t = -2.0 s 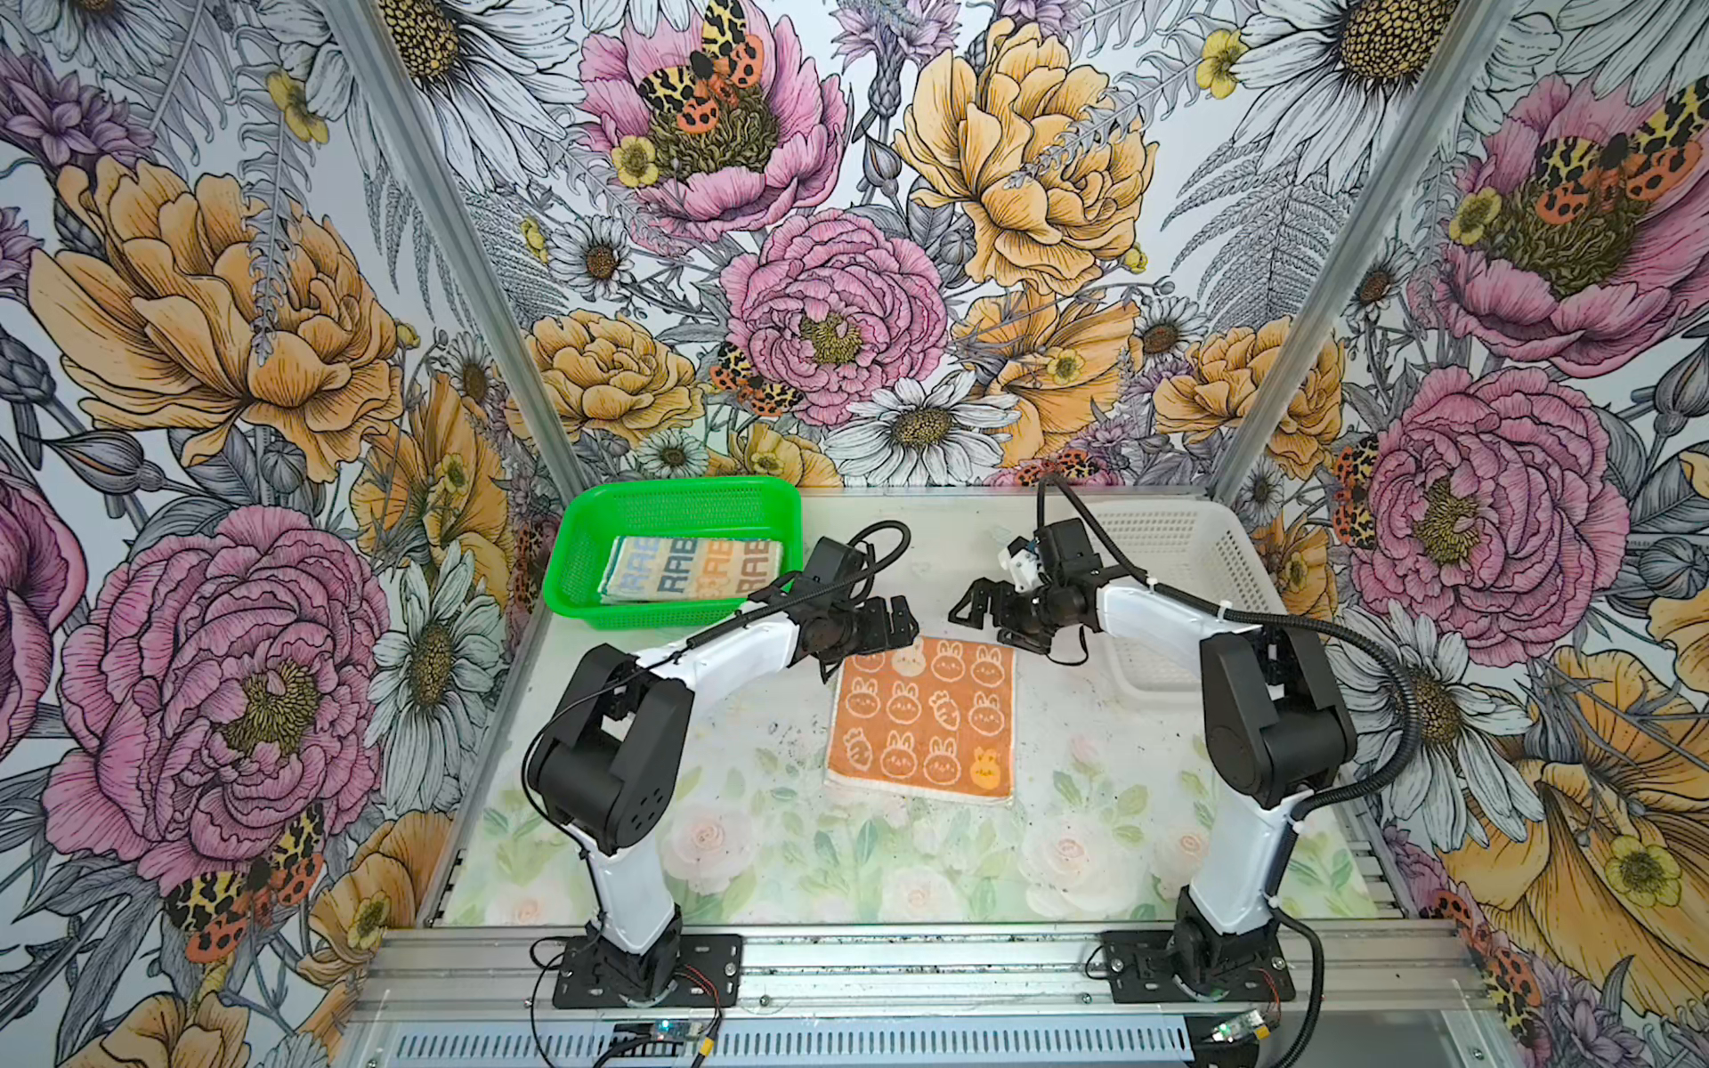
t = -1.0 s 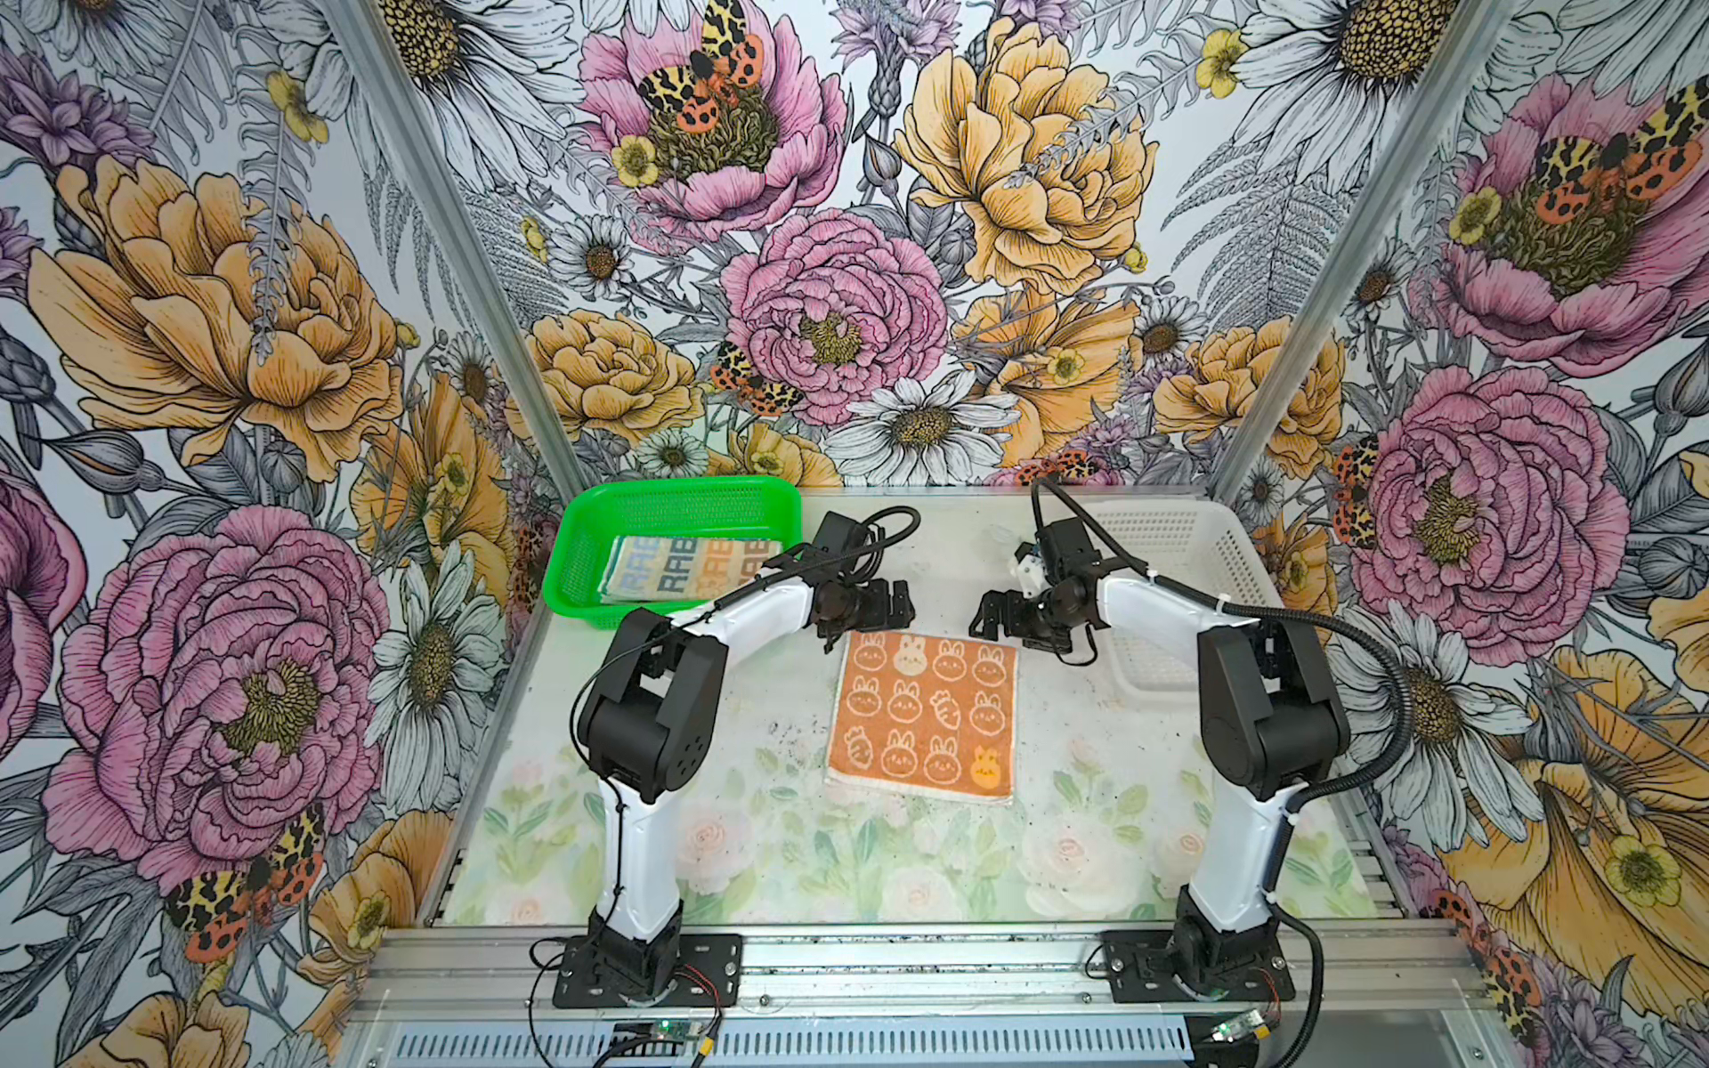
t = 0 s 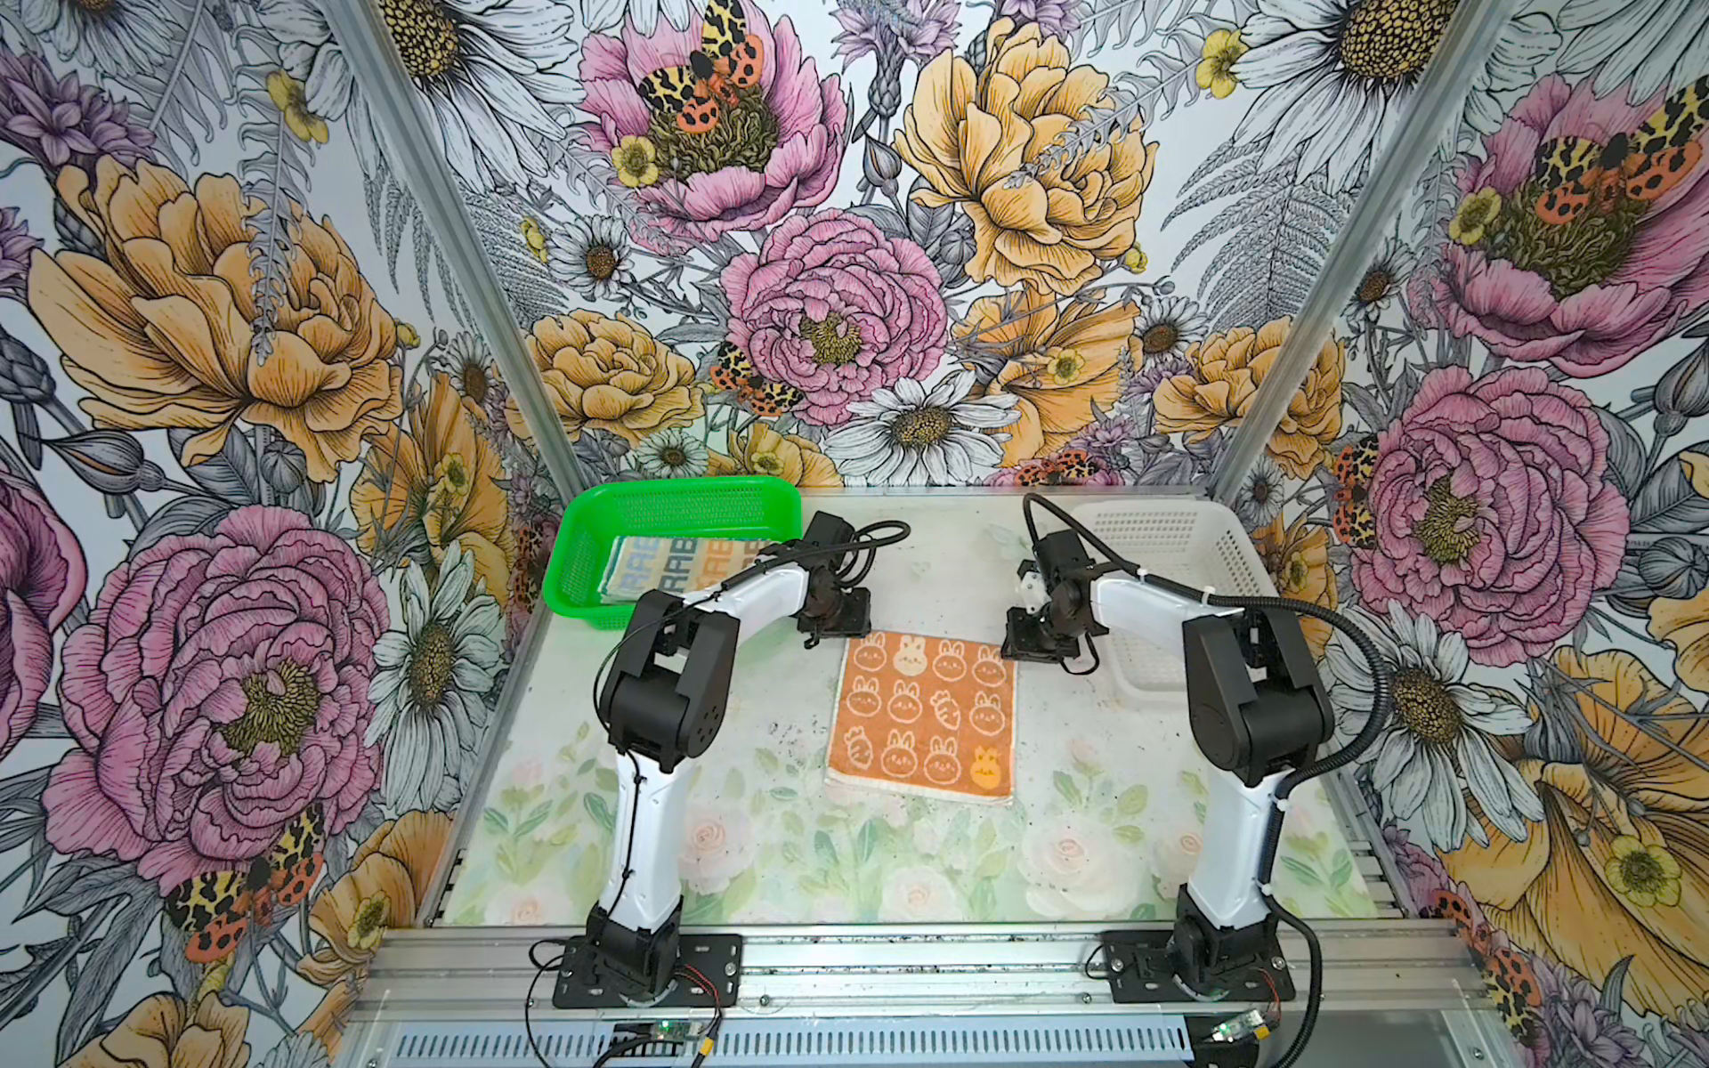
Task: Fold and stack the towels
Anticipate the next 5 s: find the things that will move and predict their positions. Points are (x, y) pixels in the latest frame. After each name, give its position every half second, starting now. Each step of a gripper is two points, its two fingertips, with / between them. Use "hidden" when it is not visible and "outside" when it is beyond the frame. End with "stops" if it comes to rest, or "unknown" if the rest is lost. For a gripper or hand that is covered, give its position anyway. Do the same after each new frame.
left gripper: (865, 633)/(868, 601) (853, 630)/(858, 608) (846, 615)/(851, 597) (846, 642)/(851, 626) (838, 690)/(841, 674) (836, 712)/(838, 696) (840, 726)/(845, 710) (862, 721)/(865, 676) (879, 729)/(881, 686) (871, 724)/(874, 691) (864, 707)/(869, 688)
right gripper: (1001, 654)/(1017, 659) (1004, 647)/(1013, 652) (1006, 633)/(1014, 638) (1011, 669)/(1019, 674) (1010, 713)/(1018, 718) (1012, 732)/(1020, 737) (1012, 753)/(1020, 759) (991, 740)/(1020, 756) (980, 750)/(1012, 761) (976, 742)/(1008, 753) (970, 730)/(1002, 743)

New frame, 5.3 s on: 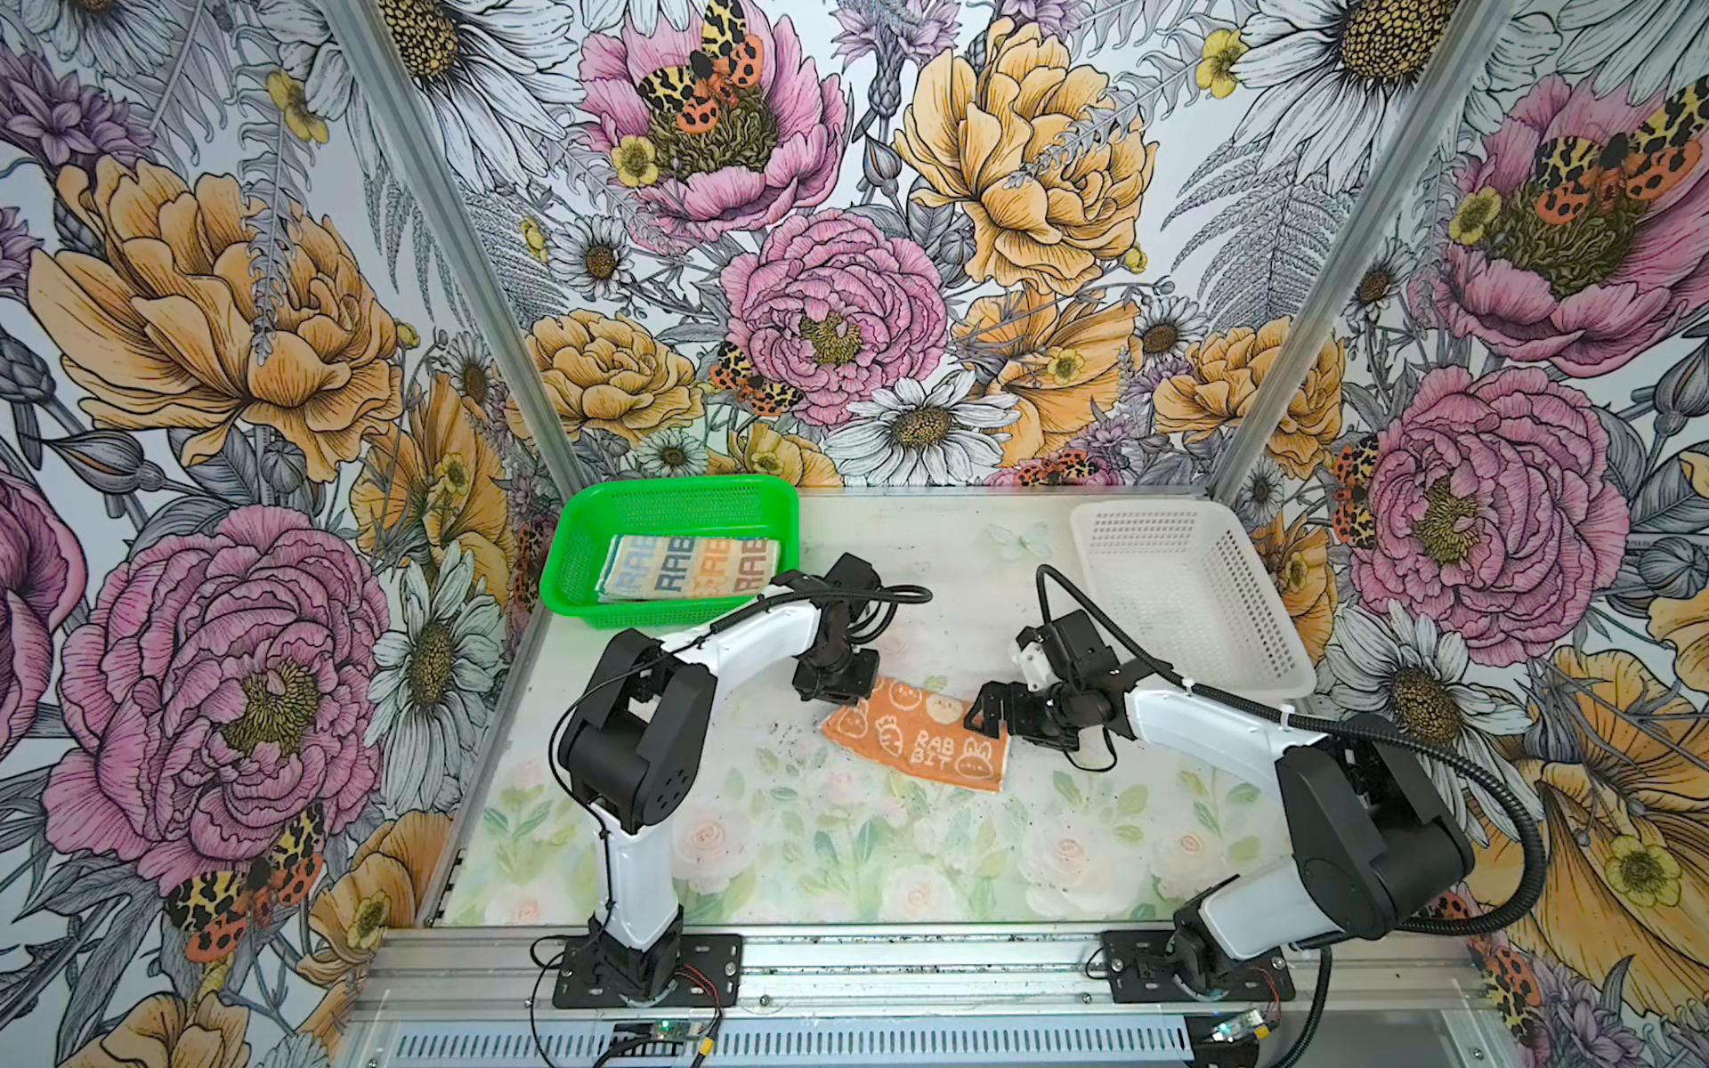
orange rabbit-print towel: (919, 732) (856, 653) (791, 572) (744, 536) (722, 551) (706, 558) stops
white plastic basket: (1188, 601) (1188, 601) (1188, 601) (1188, 601) (1188, 601) (1188, 601) (1188, 601) (1188, 601) (1188, 601) (1178, 604) (1132, 606)
left gripper: (860, 697)/(865, 686) (805, 625)/(811, 615) (745, 555)/(752, 545) (702, 528)/(710, 517) (680, 541)/(688, 530) (663, 542)/(671, 531) (660, 550)/(669, 537) (675, 551)/(685, 530) (742, 544)/(752, 514) (845, 562)/(861, 526) (897, 587)/(919, 547)
right gripper: (967, 724)/(999, 737) (925, 667)/(958, 681) (882, 612)/(916, 625) (852, 578)/(887, 592) (844, 578)/(879, 591) (842, 582)/(877, 595) (844, 585)/(879, 597) (900, 563)/(927, 578) (1017, 554)/(1031, 571) (1065, 601)/(1074, 611) (1023, 606)/(1031, 614)

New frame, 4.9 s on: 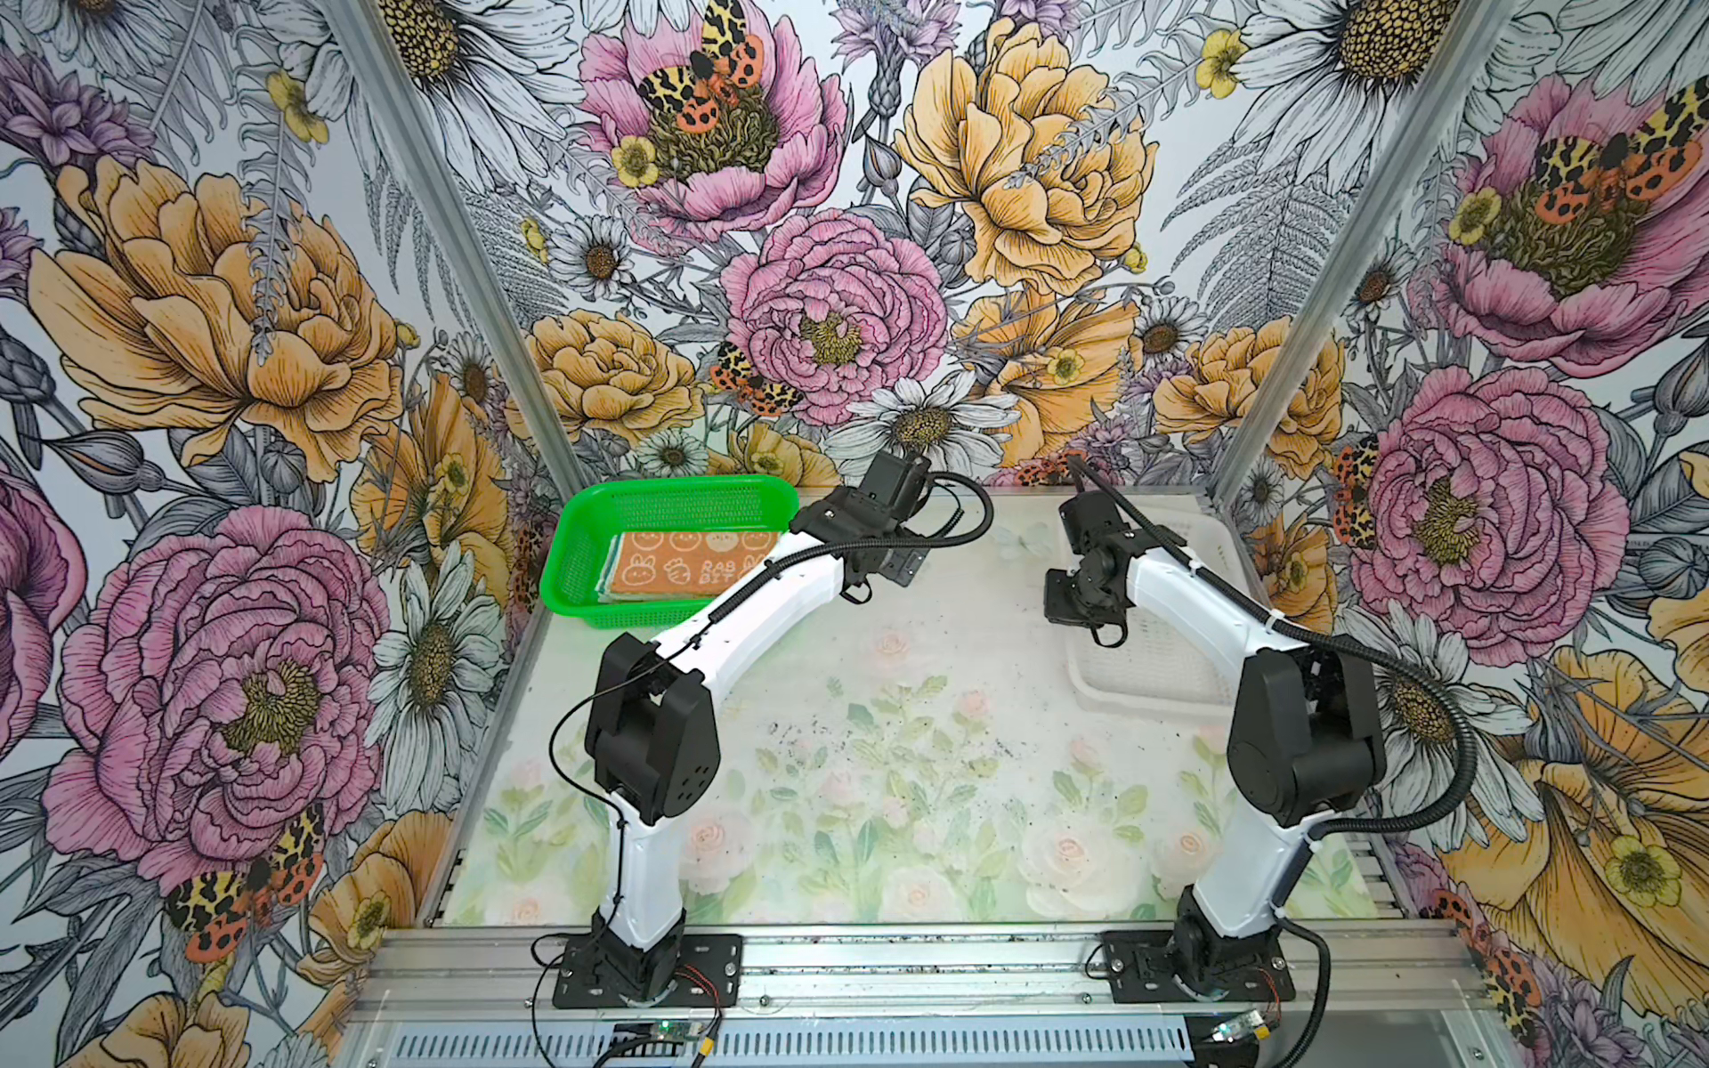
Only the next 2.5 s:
white plastic basket: (1159, 611) (1041, 591) (984, 584) stops
left gripper: (905, 585)/(927, 547) (858, 599)/(876, 556) (785, 610)/(794, 567) (713, 631)/(710, 587) (706, 655)/(698, 613) (716, 665)/(708, 622)
right gripper: (1047, 611)/(1055, 619) (938, 593)/(946, 601) (929, 556)/(938, 568) (1069, 562)/(1088, 580) (1121, 633)/(1147, 653) (1108, 670)/(1132, 692)

